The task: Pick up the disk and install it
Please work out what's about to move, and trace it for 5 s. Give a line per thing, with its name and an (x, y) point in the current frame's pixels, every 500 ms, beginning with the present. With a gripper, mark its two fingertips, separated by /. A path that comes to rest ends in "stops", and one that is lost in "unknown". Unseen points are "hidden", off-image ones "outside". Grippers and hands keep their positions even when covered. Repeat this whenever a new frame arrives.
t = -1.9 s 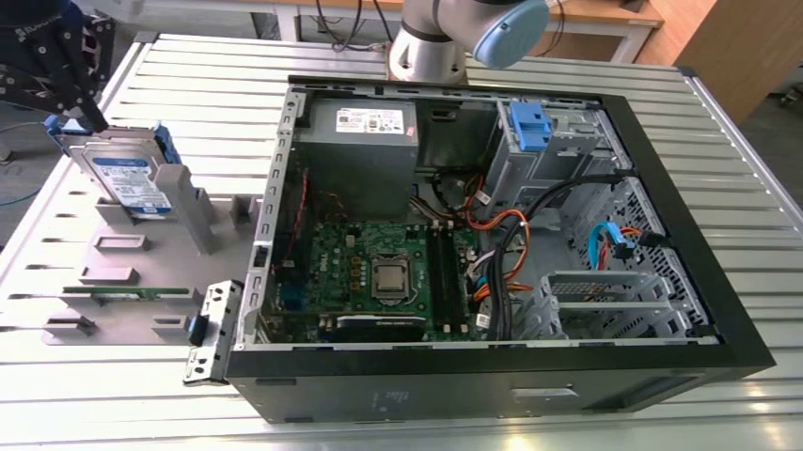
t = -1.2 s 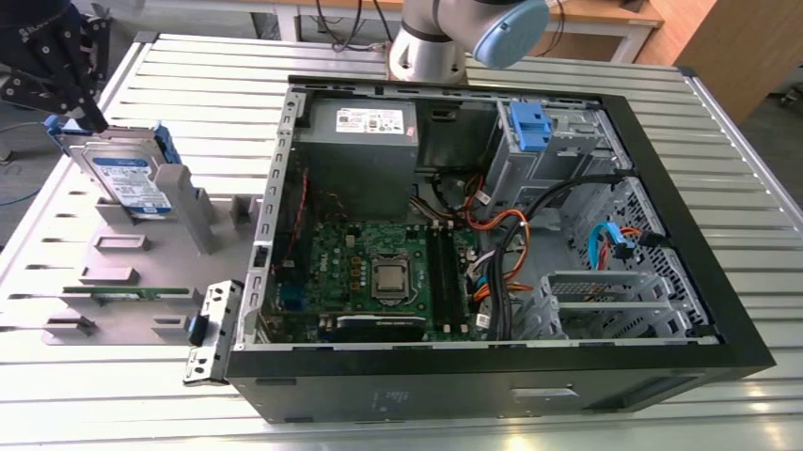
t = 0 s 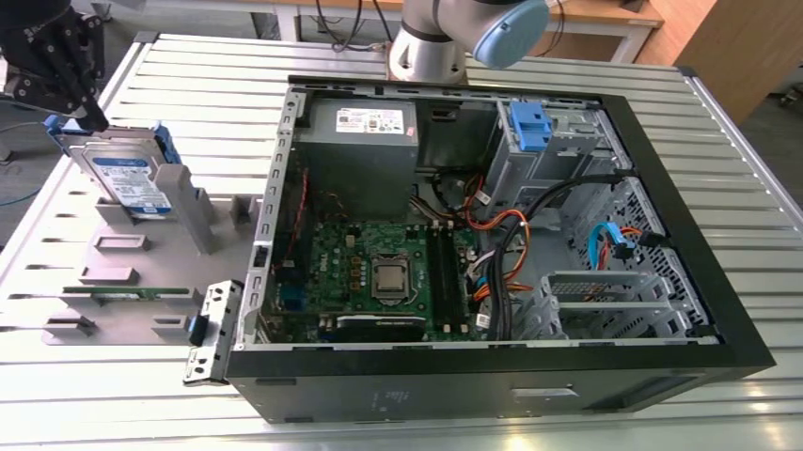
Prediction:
black two-finger gripper: (99, 132)/(104, 127) (101, 131)/(106, 126) (102, 130)/(107, 125) (103, 130)/(108, 125) (103, 130)/(108, 125) (103, 131)/(109, 124) (98, 135)/(112, 119) (91, 142)/(114, 111) (88, 145)/(116, 108) (89, 147)/(118, 108) (94, 153)/(122, 114)

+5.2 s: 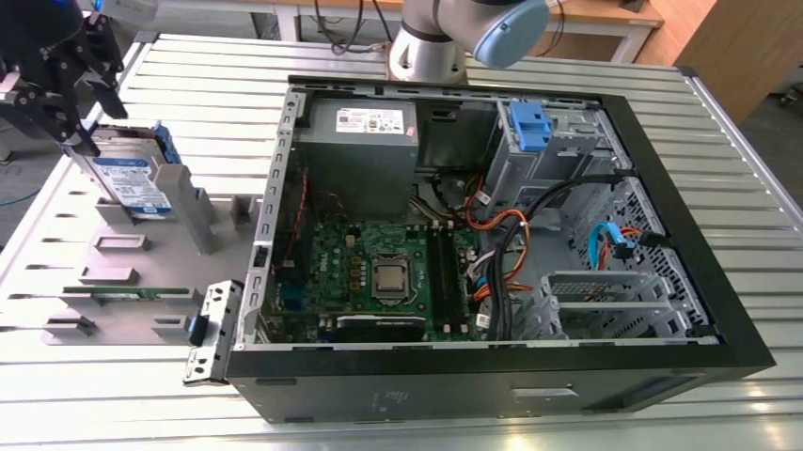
black two-finger gripper: (95, 155)/(123, 116) (99, 159)/(124, 120) (102, 162)/(124, 123) (104, 163)/(125, 126) (107, 164)/(128, 127) (109, 164)/(130, 127) (111, 164)/(131, 127) stops

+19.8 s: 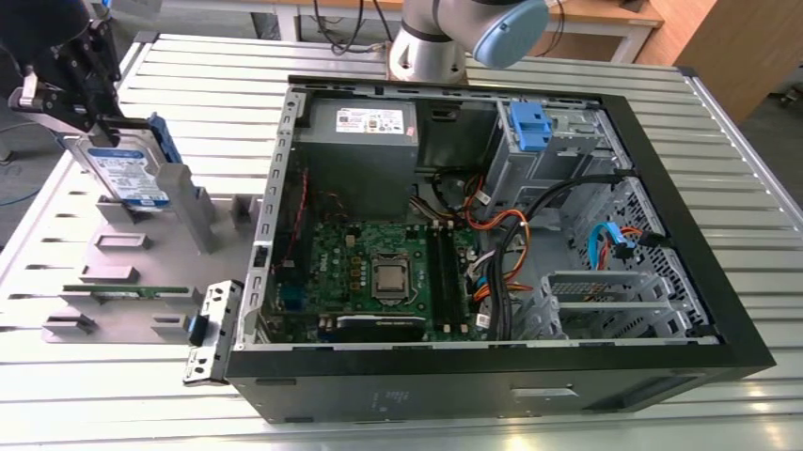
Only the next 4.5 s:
hard disk in blue caddy: (125, 164) (124, 162) (122, 157) (120, 153) (118, 151) (117, 148) (116, 146) (115, 141) (112, 137) (110, 134)
black two-finger gripper: (115, 145)/(124, 125) (113, 142)/(122, 122) (110, 137)/(119, 116) (107, 132)/(116, 112) (106, 130)/(114, 109) (104, 127)/(112, 107) (101, 123)/(110, 103) (97, 118)/(106, 98) (94, 113)/(103, 93) (92, 109)/(100, 89)

